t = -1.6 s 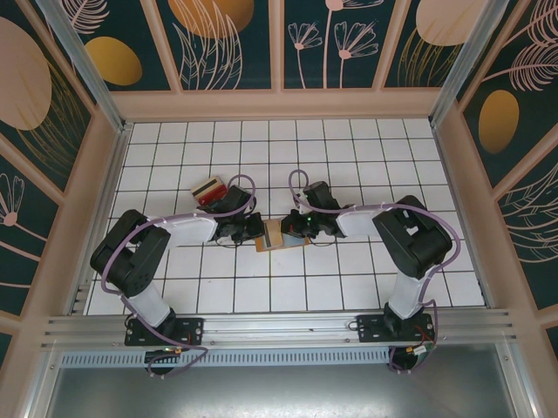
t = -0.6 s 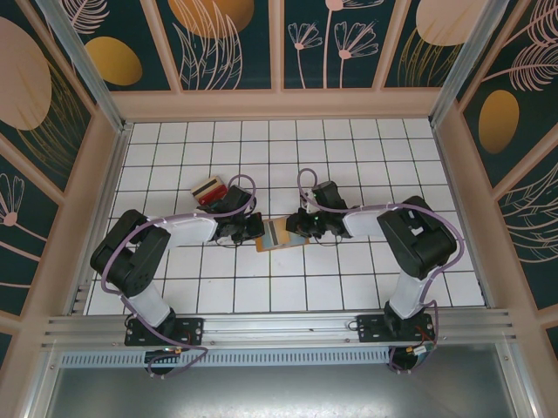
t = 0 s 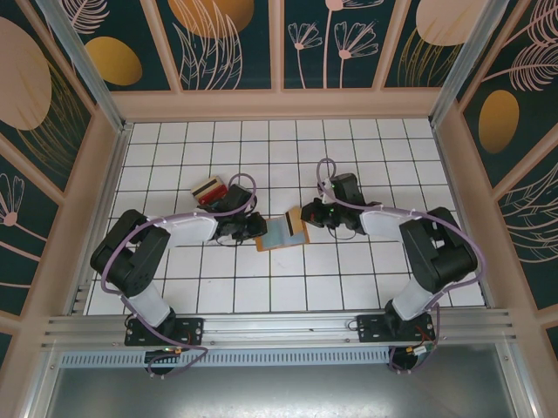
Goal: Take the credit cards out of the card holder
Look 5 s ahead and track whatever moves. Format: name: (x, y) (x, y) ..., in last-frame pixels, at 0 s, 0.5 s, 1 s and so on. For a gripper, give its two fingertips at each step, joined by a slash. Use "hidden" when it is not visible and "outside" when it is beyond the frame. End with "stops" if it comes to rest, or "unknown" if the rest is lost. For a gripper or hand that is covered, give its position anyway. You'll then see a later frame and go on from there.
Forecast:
gold card with black stripe: (294, 221) (293, 211) (292, 200) (291, 196) (290, 196) (274, 183) hidden hidden hidden hidden hidden
robot's left gripper: (262, 229)/(266, 228) (273, 203)/(280, 197) (281, 195)/(284, 190) (282, 195)/(285, 190) (285, 191)/(285, 191) (268, 176)/(268, 176) (217, 155)/(217, 155) (206, 168)/(206, 168) (208, 177)/(208, 177) (210, 182)/(211, 182) (207, 181)/(210, 183)
robot's right gripper: (299, 215)/(299, 215) (303, 200)/(303, 200) (301, 192)/(301, 193) (299, 192)/(299, 192) (297, 190)/(301, 194) (299, 188)/(312, 192) (308, 186)/(323, 185) (310, 187)/(329, 182) (311, 189)/(331, 184) stops

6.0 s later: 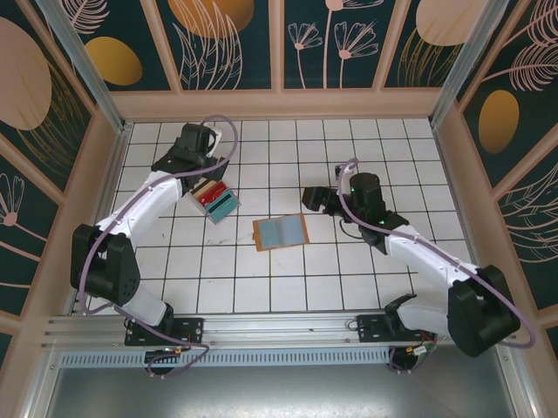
robot's left gripper: (187, 147)/(218, 159) (206, 169)/(229, 168) (235, 214)/(249, 207) (250, 222)/(262, 215) (253, 227)/(264, 221) (253, 229)/(264, 223) (260, 231)/(272, 224) (259, 226)/(272, 219) (254, 226)/(267, 220) stops
robot's right gripper: (303, 192)/(321, 192) (304, 210)/(312, 211) (302, 226)/(308, 226) (296, 231)/(300, 231) stops

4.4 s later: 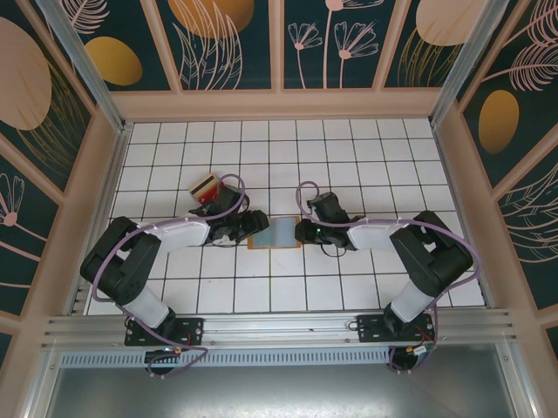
robot's left gripper: (254, 229)/(267, 222) (252, 227)/(265, 221) (255, 230)/(268, 223) (260, 229)/(273, 223) (264, 226)/(278, 219) (282, 216)/(293, 211) (255, 216)/(260, 213) (253, 227)/(256, 225) stops
robot's right gripper: (295, 232)/(300, 232) (295, 232)/(300, 233) (295, 232)/(299, 232) (295, 232)/(299, 232) (295, 232)/(299, 232) (298, 226)/(303, 226) (282, 219)/(287, 219) (270, 223)/(275, 224) (270, 228)/(274, 228) (267, 230)/(272, 230) (268, 231)/(270, 232)

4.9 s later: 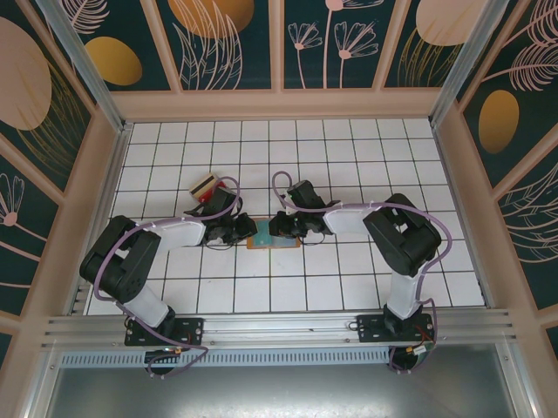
teal credit card: (262, 233) (264, 233) (266, 233) (266, 233) (266, 233) (267, 233) (276, 230) (286, 222) (282, 206) (279, 197) (277, 198)
robot's left gripper: (253, 231)/(257, 229) (252, 231)/(256, 229) (251, 231)/(254, 230) (251, 231)/(254, 230) (251, 231)/(254, 230) (251, 231)/(254, 230) (251, 231)/(254, 230) (249, 226)/(258, 221) (258, 206)/(268, 199) (266, 200)/(271, 195) (271, 196)/(272, 193)
robot's right gripper: (268, 231)/(270, 231) (269, 232)/(269, 232) (277, 233)/(277, 233) (274, 231)/(277, 231) (271, 231)/(275, 231) (273, 231)/(273, 231) (283, 226)/(283, 226) (292, 219)/(292, 219) (292, 206)/(292, 206) (289, 195)/(289, 195) (288, 195)/(288, 195)

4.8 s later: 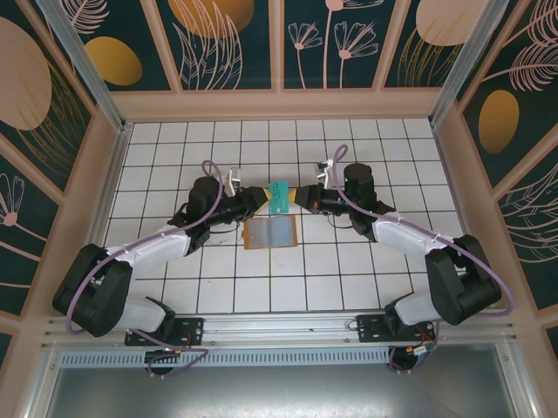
teal credit card: (278, 198) (276, 199) (275, 200) hidden hidden hidden (221, 208) stops
robot's left gripper: (269, 197)/(272, 193) (272, 193)/(272, 193) (266, 193)/(267, 192) (235, 187)/(236, 187) (221, 187)/(221, 188) (221, 196)/(221, 196) (224, 196)/(224, 197) (217, 194)/(225, 200) (197, 176)/(227, 188) (154, 203)/(186, 190) (131, 214)/(159, 195)
robot's right gripper: (288, 196)/(288, 196) (289, 195)/(289, 195) (287, 197)/(298, 201) (292, 197)/(308, 198) (296, 194)/(312, 195) (297, 193)/(314, 195) (298, 193)/(314, 195) (297, 193)/(314, 195) (304, 190)/(324, 193) (339, 182)/(369, 185) (378, 181)/(410, 188)

